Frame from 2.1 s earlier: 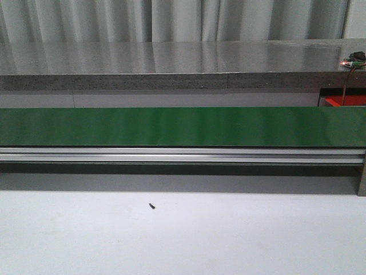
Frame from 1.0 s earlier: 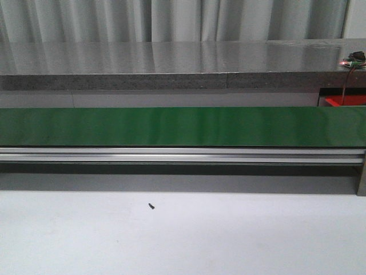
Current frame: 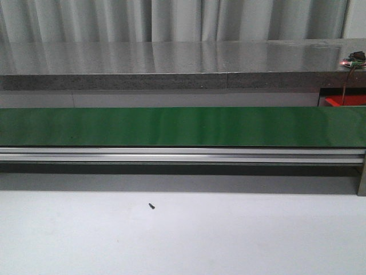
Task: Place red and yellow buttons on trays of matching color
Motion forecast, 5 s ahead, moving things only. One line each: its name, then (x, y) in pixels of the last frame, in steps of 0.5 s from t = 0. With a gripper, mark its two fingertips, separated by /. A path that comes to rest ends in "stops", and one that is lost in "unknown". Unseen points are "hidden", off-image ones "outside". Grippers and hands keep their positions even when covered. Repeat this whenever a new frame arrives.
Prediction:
yellow push button: hidden hidden hidden hidden hidden hidden (1, 113) (6, 109) (17, 109) (29, 109) (42, 109)

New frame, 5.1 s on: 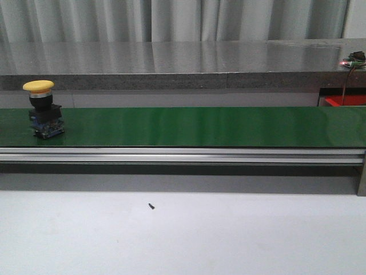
yellow push button: (44, 109) (57, 109) (71, 109) (84, 109) (97, 109) (109, 109) (122, 109) (135, 109) (149, 109) (162, 109) (175, 109)
yellow push button: hidden hidden hidden hidden hidden hidden (2, 105) (10, 105) (21, 105) (32, 105) (46, 105)
robot's right gripper: outside outside outside outside outside outside outside outside (252, 18)/(293, 18) (181, 51)/(219, 49) (167, 105)/(199, 99)

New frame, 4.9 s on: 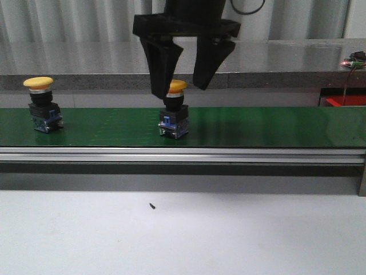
yellow push button: (174, 109) (178, 109) (200, 74) hidden hidden hidden hidden hidden hidden hidden hidden
yellow push button: (43, 105) (55, 105) (66, 105) (78, 105) (90, 105) (102, 105) (113, 105) (125, 105) (138, 105) (151, 105) (164, 105)
robot's right gripper: (167, 95)/(200, 89) (175, 111)/(193, 107) (198, 73)/(217, 72) (345, 53)/outside outside outside outside outside outside outside (295, 37)/(331, 41)

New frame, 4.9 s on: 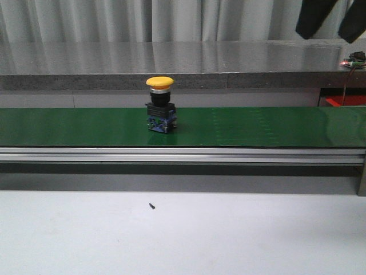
yellow push button: (161, 105) (175, 105) (188, 105) (199, 104) (209, 100) (217, 97) hidden hidden hidden hidden hidden
robot's right gripper: (310, 34)/(346, 39) (238, 40)/(285, 46) (192, 53)/(241, 60) (190, 88)/(233, 88) (200, 104)/(223, 103) (221, 77)/(244, 77) (349, 24)/outside outside outside outside outside

